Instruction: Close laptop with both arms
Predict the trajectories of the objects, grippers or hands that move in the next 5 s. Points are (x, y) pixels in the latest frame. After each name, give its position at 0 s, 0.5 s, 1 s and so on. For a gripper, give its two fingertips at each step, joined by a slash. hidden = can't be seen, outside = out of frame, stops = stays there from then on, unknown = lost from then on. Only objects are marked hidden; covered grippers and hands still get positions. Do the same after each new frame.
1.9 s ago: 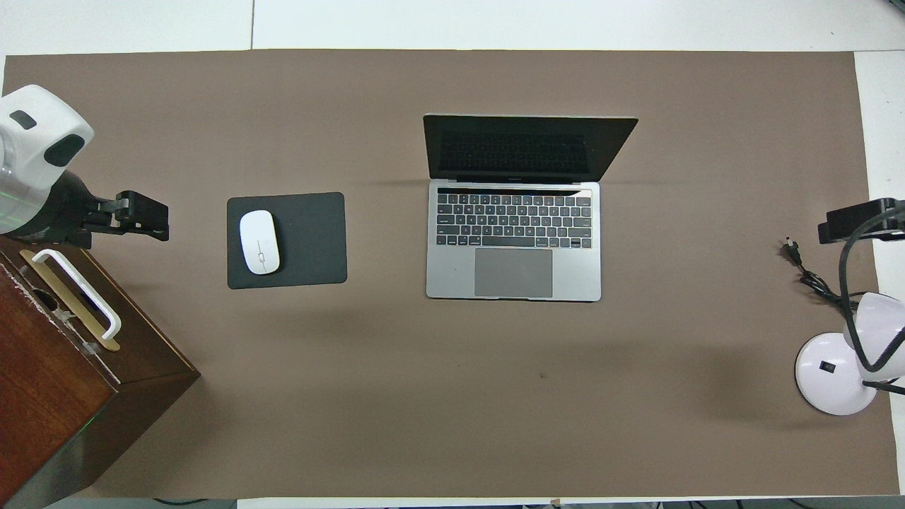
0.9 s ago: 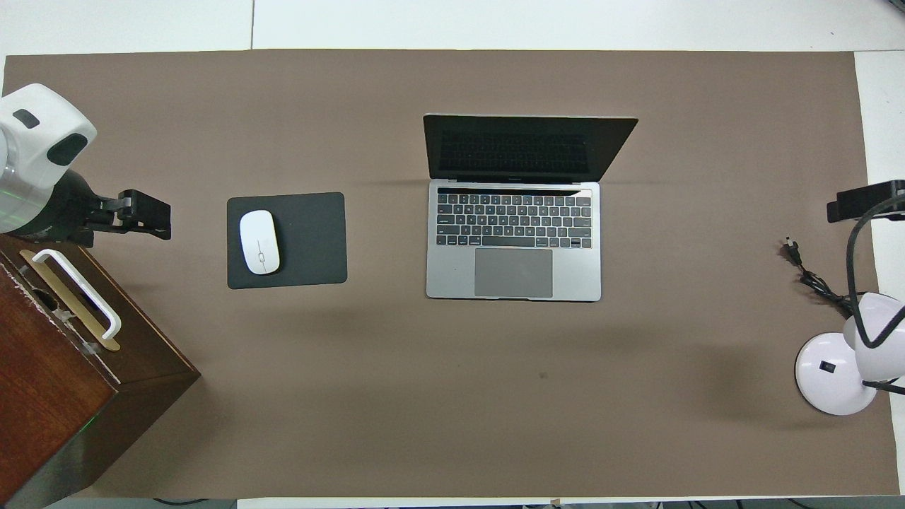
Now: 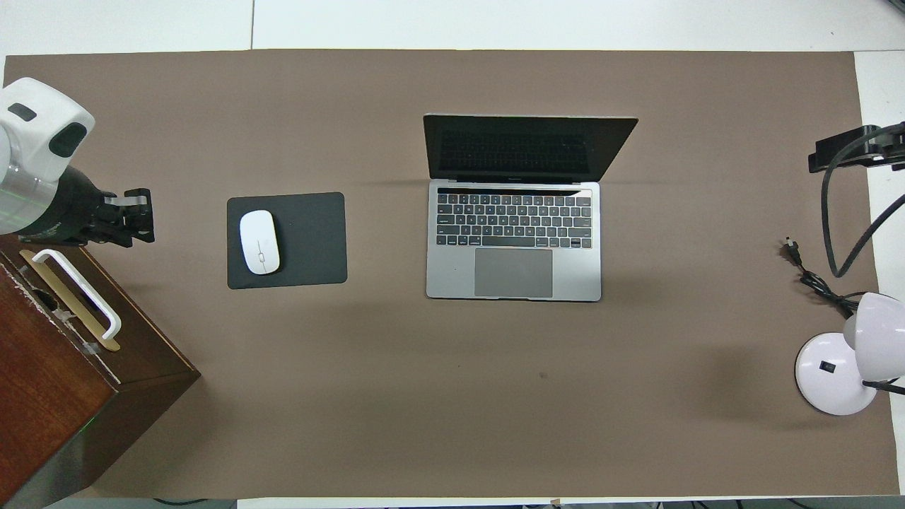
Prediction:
robot's left gripper: (149, 232)/(127, 238) (182, 247)/(181, 247) (263, 228)/(263, 228) (323, 233)/(323, 234) (366, 233)/(366, 234) (412, 257)/(412, 258) (437, 272)/(438, 273) stops
robot's right gripper: (893, 159)/(815, 162) (885, 104)/(808, 107) (848, 53)/(771, 61) (766, 35)/(693, 41) (691, 32)/(622, 32) (627, 39)/(611, 38) (579, 45)/(578, 45) (549, 61)/(548, 61) (551, 65)/(550, 65) (541, 74)/(541, 73) (539, 84)/(538, 84)

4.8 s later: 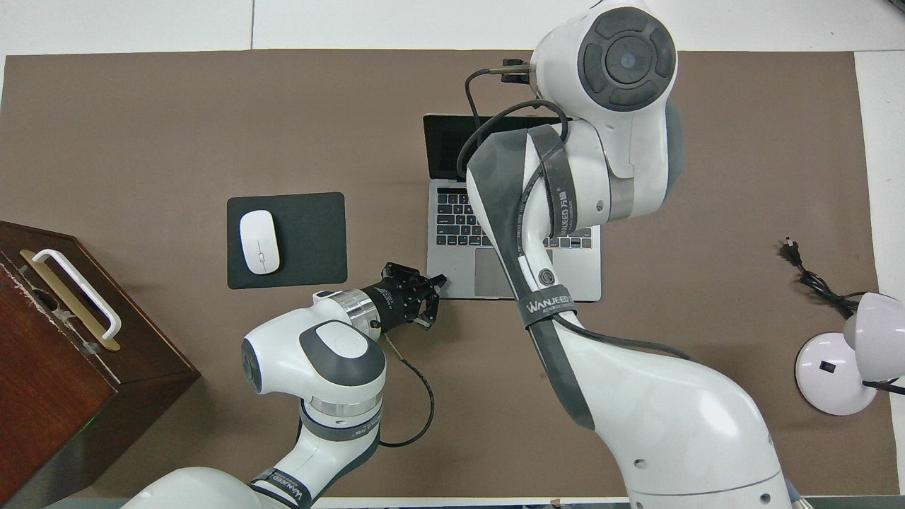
silver laptop: (519, 206) (519, 206) (519, 208) (518, 217) (516, 238) stops
robot's right gripper: (541, 75)/(540, 75) (537, 89)/(537, 89) (531, 108)/(530, 108) (533, 135)/(532, 135) (536, 181)/(536, 181) (531, 203)/(530, 203) (526, 213)/(526, 213) (526, 220)/(525, 220) (528, 226)/(527, 226) (527, 231)/(526, 231) (527, 234)/(527, 234)

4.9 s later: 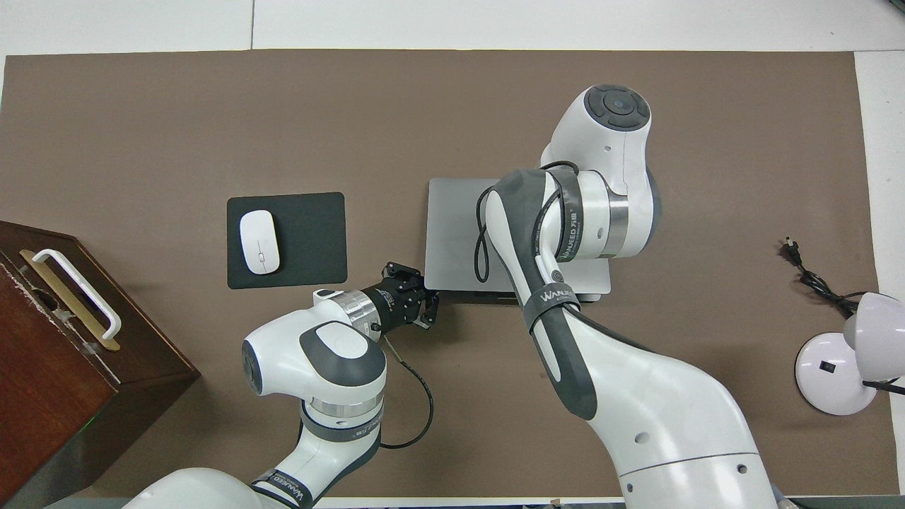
robot's left gripper: (441, 276)/(441, 277) (441, 276)/(441, 277) (441, 276)/(441, 277) (441, 276)/(441, 277) (441, 276)/(441, 277) (440, 276)/(440, 277) (429, 269)/(429, 270) (409, 256)/(409, 257) (387, 225)/(387, 225) (350, 186)/(351, 187) (341, 146)/(341, 146)
robot's right gripper: (527, 234)/(527, 234) (528, 236)/(527, 236) (528, 237)/(528, 237) (526, 239)/(526, 238) (527, 237)/(526, 237) (549, 229)/(548, 229) (577, 217)/(577, 217) (617, 201)/(616, 201) (664, 185)/(663, 185) (734, 169)/(733, 169) (841, 159)/(811, 161)

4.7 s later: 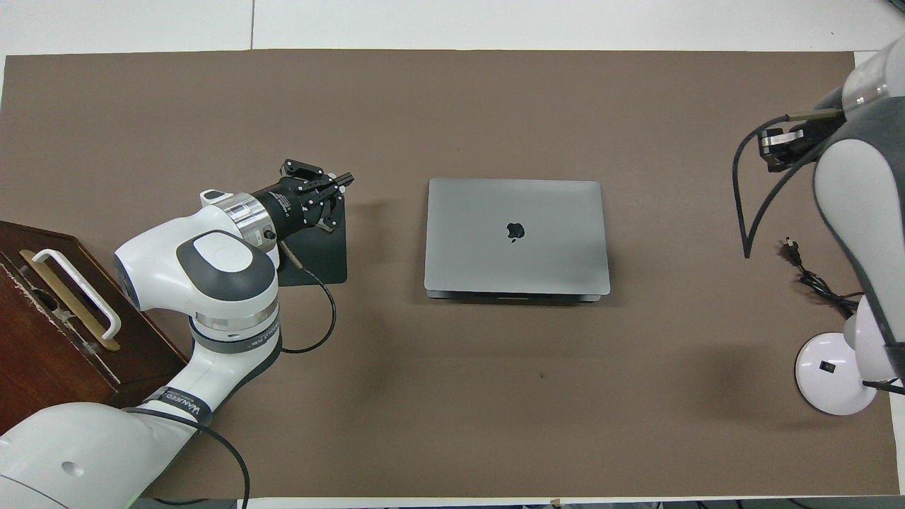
robot's left gripper: (346, 174)/(347, 175) (343, 140)/(343, 140) (308, 154)/(308, 154) (244, 184)/(244, 185) (218, 202)/(207, 217) (187, 212)/(141, 250) (170, 241)/(103, 259) (167, 239)/(101, 257) (164, 236)/(96, 253) (162, 240)/(92, 257) (171, 245)/(100, 260)
robot's right gripper: (773, 163)/(772, 163) (871, 161)/(819, 166) outside/(844, 167) outside/(872, 182) outside/(871, 211) outside/(873, 220) outside/(880, 225) outside/(877, 226) outside/(868, 227) stops

